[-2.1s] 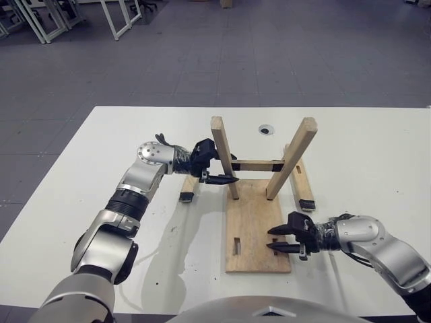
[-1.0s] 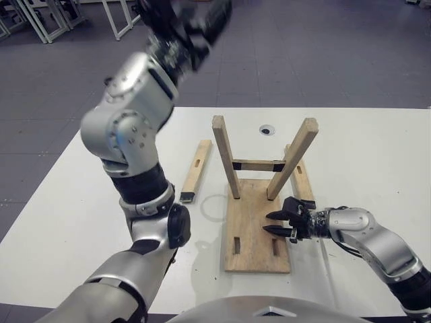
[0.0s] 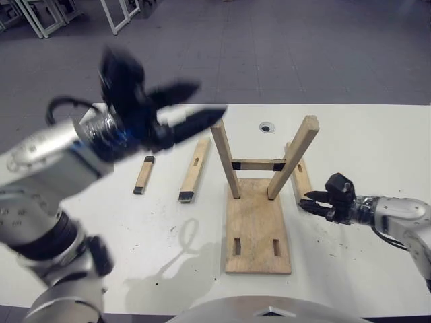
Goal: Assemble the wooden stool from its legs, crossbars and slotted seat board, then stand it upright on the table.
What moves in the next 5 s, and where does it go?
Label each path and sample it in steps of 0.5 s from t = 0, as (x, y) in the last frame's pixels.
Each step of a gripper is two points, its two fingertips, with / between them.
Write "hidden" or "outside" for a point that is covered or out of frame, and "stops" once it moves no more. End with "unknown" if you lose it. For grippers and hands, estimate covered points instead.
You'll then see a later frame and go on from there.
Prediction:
slotted wooden seat board: (257, 223) (254, 209) (251, 199) (249, 195) stops
wooden leg 1: (227, 159) (228, 147) (222, 140) (211, 139) stops
wooden leg 2: (291, 159) (287, 149) (277, 137) (266, 131) stops
black-tipped wooden crossbar 1: (258, 165) (257, 153) (249, 143) (239, 139) stops
black-tipped wooden crossbar 2: (144, 175) (145, 176) (145, 177) (145, 176) (145, 176) (145, 177) (168, 174) (224, 166) (241, 161) (236, 158) (253, 159)
left gripper: (227, 110)/(201, 85) (226, 176)/(208, 157) (220, 212)/(205, 197) (192, 196)/(170, 186) (158, 182)/(136, 180) (150, 184)/(135, 185) (166, 188)/(157, 187) (217, 184)/(208, 178) (234, 180)/(224, 173) (230, 175)/(220, 168) (246, 177)/(235, 170)
right gripper: (298, 204)/(304, 195) (287, 209)/(293, 200) (279, 198)/(286, 189) (276, 178)/(285, 170) (275, 178)/(284, 171) (275, 177)/(284, 170) (277, 161)/(287, 155) (262, 149)/(271, 148) (253, 138)/(259, 139) (259, 142)/(265, 144) (253, 142)/(267, 138)

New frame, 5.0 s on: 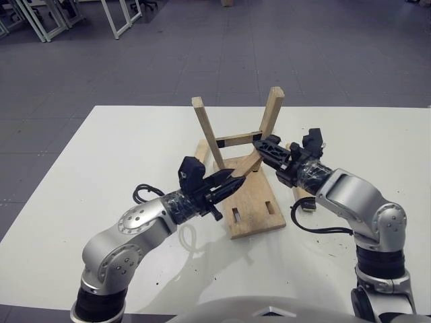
black-tipped wooden crossbar 2: (253, 159) (255, 160) (326, 141) (317, 147) (307, 153) (306, 152) (310, 159) (312, 159) (314, 160) stops
wooden leg 3: (300, 177) (300, 177) (300, 177) (300, 177) (300, 177) (301, 175) (302, 178) (304, 179) (306, 181) stops
left gripper: (246, 177)/(235, 170) (248, 180)/(237, 172) (234, 178)/(213, 166) (230, 170)/(208, 161) (226, 161)/(203, 155) (226, 161)/(203, 155) (227, 161)/(204, 155) (227, 159)/(204, 154) (228, 157)/(204, 152) stops
right gripper: (253, 142)/(267, 138) (254, 143)/(268, 139) (323, 124)/(337, 120) (313, 131)/(326, 127) (304, 137)/(315, 134) (304, 136)/(314, 133) (308, 143)/(319, 141) (310, 134)/(324, 133) (312, 125)/(329, 125) (315, 116)/(334, 116) (308, 153)/(329, 152)

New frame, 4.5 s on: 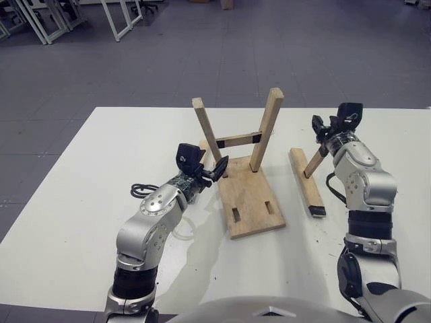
wooden leg 1: (211, 140) (211, 140) (211, 140) (211, 140) (211, 139) (211, 139) (211, 139) (211, 139) (215, 138) (221, 136) (224, 134)
wooden leg 2: (266, 131) (266, 131) (266, 131) (266, 131) (266, 131) (266, 131) (266, 131) (266, 131) (269, 131) (275, 132) (279, 135)
black-tipped wooden crossbar 1: (239, 140) (239, 140) (239, 140) (239, 140) (239, 140) (239, 140) (239, 140) (239, 140) (243, 139) (249, 139) (251, 139)
black-tipped wooden crossbar 2: (316, 161) (316, 161) (316, 161) (329, 132) (345, 96) (299, 115) (277, 97) (262, 154) (259, 183) (265, 194) (259, 196)
wooden leg 3: (307, 182) (307, 182) (307, 182) (299, 158) (289, 128) (248, 143) (239, 133) (225, 169) (222, 188) (227, 196) (220, 194)
left gripper: (228, 155)/(205, 150) (228, 156)/(205, 150) (228, 156)/(205, 150) (244, 156)/(227, 151) (263, 155)/(256, 151) (271, 146)/(261, 148) (253, 127)/(246, 133) (239, 175)/(231, 165) (236, 200)/(229, 182) (240, 210)/(236, 190) (232, 208)/(231, 189)
right gripper: (315, 116)/(334, 116) (308, 153)/(329, 152) (302, 190)/(323, 188) (310, 189)/(327, 183) (322, 178)/(333, 169) (288, 192)/(297, 180) (296, 183)/(299, 172) (299, 186)/(306, 179) (298, 190)/(307, 184) (294, 196)/(304, 189) (295, 225)/(308, 209)

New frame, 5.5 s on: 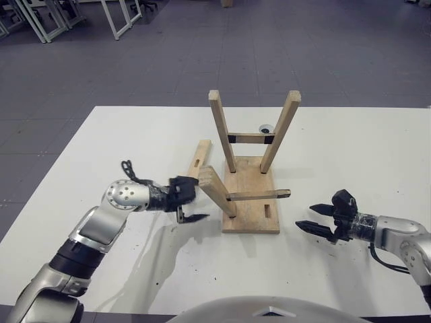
wooden leg 4: (195, 171) (195, 171) (180, 131) (175, 51) (232, 65) (275, 73) (312, 98) (332, 155) (323, 185) (313, 189) (309, 186)
left gripper: (209, 215)/(204, 190) (201, 188)/(182, 184) (181, 157)/(165, 157) (164, 103)/(150, 106) (203, 119)/(191, 120) (228, 131)/(219, 129) (214, 124)/(206, 123) (203, 127)/(195, 126) (203, 135)/(196, 134) (206, 140)/(200, 138) (207, 142)/(200, 139)
right gripper: (295, 223)/(309, 207) (289, 218)/(305, 205) (296, 175)/(307, 168) (298, 116)/(310, 114) (273, 82)/(276, 87) (262, 55)/(258, 65) (305, 83)/(300, 85) (325, 153)/(321, 140) (312, 191)/(309, 172) (302, 197)/(300, 177) (297, 194)/(295, 175)

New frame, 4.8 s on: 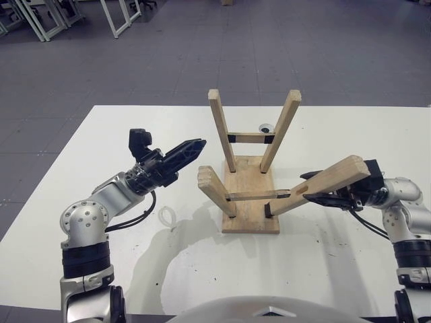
slotted wooden seat board: (250, 194) (244, 188) (244, 188) (240, 188) (246, 176) (251, 171) (252, 170) (246, 169) stops
wooden leg 1: (223, 133) (218, 129) (218, 129) (214, 129) (232, 115) (238, 110) (239, 110) (236, 109) stops
wooden leg 2: (279, 133) (272, 129) (272, 129) (268, 129) (282, 121) (287, 119) (288, 118) (284, 117) stops
black-tipped wooden crossbar 1: (251, 138) (244, 134) (244, 134) (240, 134) (256, 123) (261, 119) (262, 118) (259, 117) stops
black-tipped wooden crossbar 2: (259, 195) (253, 188) (251, 188) (243, 188) (246, 170) (249, 162) (250, 162) (245, 161) stops
wooden leg 3: (218, 193) (215, 186) (211, 186) (204, 188) (211, 163) (215, 154) (216, 153) (212, 151) stops
wooden leg 4: (313, 188) (302, 184) (296, 183) (281, 184) (281, 171) (280, 166) (279, 165) (274, 163) stops
left gripper: (206, 141)/(200, 139) (208, 142)/(201, 139) (207, 141)/(199, 139) (204, 139)/(194, 139) (197, 23)/(170, 23) (252, 106)/(229, 105) (266, 145)/(249, 143) (256, 128)/(237, 127) (217, 88)/(196, 89) outside outside
right gripper: (302, 196)/(300, 176) (288, 192)/(288, 174) (281, 193)/(280, 174) (267, 195)/(267, 177) (266, 179)/(269, 162) (265, 172)/(269, 156) (264, 171)/(269, 155) (259, 168)/(264, 154) (258, 168)/(263, 153) (259, 168)/(264, 153) (267, 181)/(271, 162)

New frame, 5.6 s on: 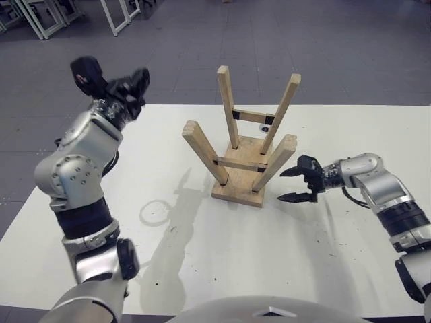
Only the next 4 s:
slotted wooden seat board: (244, 172) (244, 172) (244, 171) (242, 171) (240, 170) (238, 171) (240, 180) (242, 189) (243, 212)
wooden leg 1: (229, 109) (229, 109) (230, 108) (238, 109) (248, 110) (258, 113) (268, 124) (276, 134) (279, 152)
wooden leg 2: (279, 116) (280, 116) (281, 116) (281, 123) (282, 132) (283, 143) (286, 158) (290, 173) (293, 184)
black-tipped wooden crossbar 1: (253, 117) (253, 117) (254, 117) (257, 120) (262, 125) (267, 131) (273, 142) (278, 153) (281, 169)
black-tipped wooden crossbar 2: (240, 164) (240, 164) (241, 164) (230, 159) (215, 152) (202, 147) (205, 150) (207, 154) (204, 169)
wooden leg 3: (207, 155) (207, 155) (207, 154) (202, 146) (196, 135) (191, 126) (198, 131) (205, 136) (206, 152)
wooden leg 4: (273, 165) (273, 165) (273, 165) (255, 164) (231, 164) (209, 165) (206, 172) (203, 179) (197, 186)
left gripper: (146, 68)/(131, 76) (203, 179)/(182, 175) (204, 183)/(185, 178) (203, 181)/(186, 173) (201, 177)/(186, 166) (200, 173)/(188, 159) (207, 172)/(201, 159) (213, 171)/(213, 158) (206, 167)/(208, 156)
right gripper: (277, 199)/(279, 175) (288, 103)/(315, 99) (265, 98)/(289, 95) (265, 119)/(285, 113) (273, 150)/(289, 139) (282, 177)/(292, 160) (292, 177)/(298, 157) (300, 177)/(302, 154) (293, 177)/(299, 165)

